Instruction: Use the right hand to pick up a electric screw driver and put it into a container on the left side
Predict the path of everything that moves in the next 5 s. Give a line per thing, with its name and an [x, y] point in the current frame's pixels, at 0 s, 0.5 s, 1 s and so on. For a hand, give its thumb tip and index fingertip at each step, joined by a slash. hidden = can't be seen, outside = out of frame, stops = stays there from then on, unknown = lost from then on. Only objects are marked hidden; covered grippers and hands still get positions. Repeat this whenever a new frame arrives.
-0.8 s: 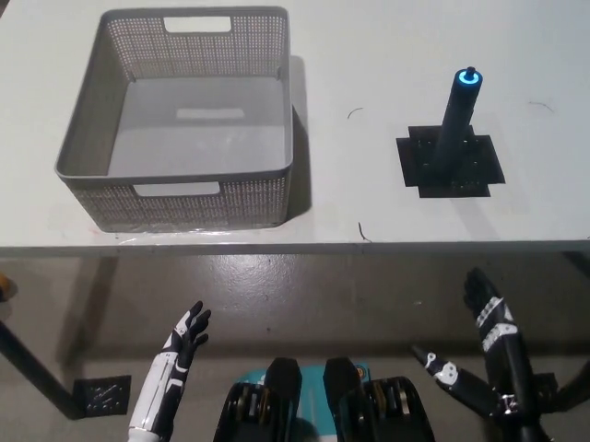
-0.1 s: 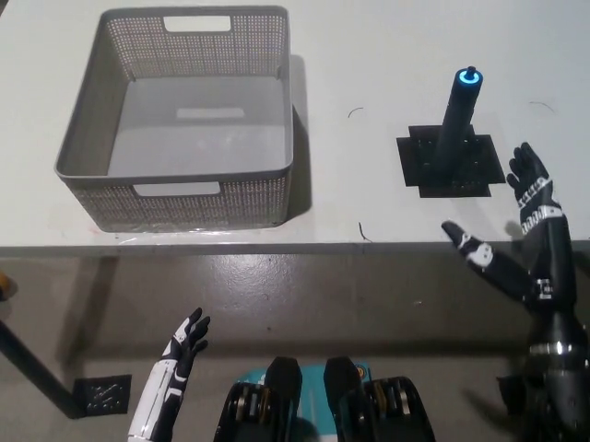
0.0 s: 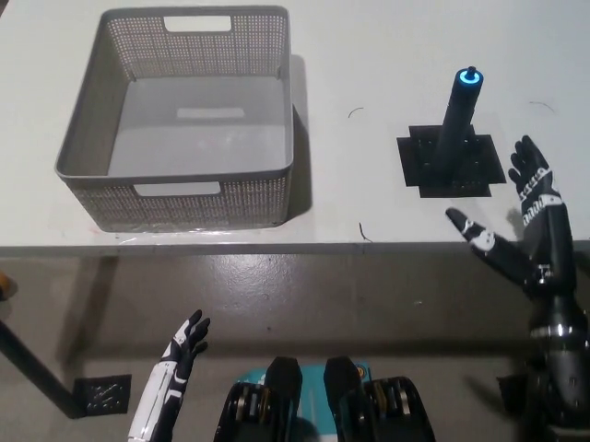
black electric screwdriver: [456, 124] [456, 124] [456, 123] [449, 121] [446, 125] [430, 105] [361, 22] [251, 1] [233, 52] [247, 94] [226, 126]
left hand: [190, 326]/[200, 310] [191, 328]/[201, 312] [190, 330]/[200, 315] [188, 338]/[200, 322] [188, 342]/[199, 327] [188, 347]/[198, 332] [188, 350]/[198, 335] [192, 351]/[202, 336] [197, 351]/[207, 336] [203, 347]/[214, 332] [207, 344]/[217, 330]
right hand: [448, 211]/[525, 136] [446, 160]/[510, 110] [417, 140]/[484, 99] [416, 110]/[457, 90] [422, 102]/[433, 86] [405, 76]/[408, 55] outside outside [204, 28]/[191, 13] [219, 54]/[212, 35] [222, 30]/[255, 20]

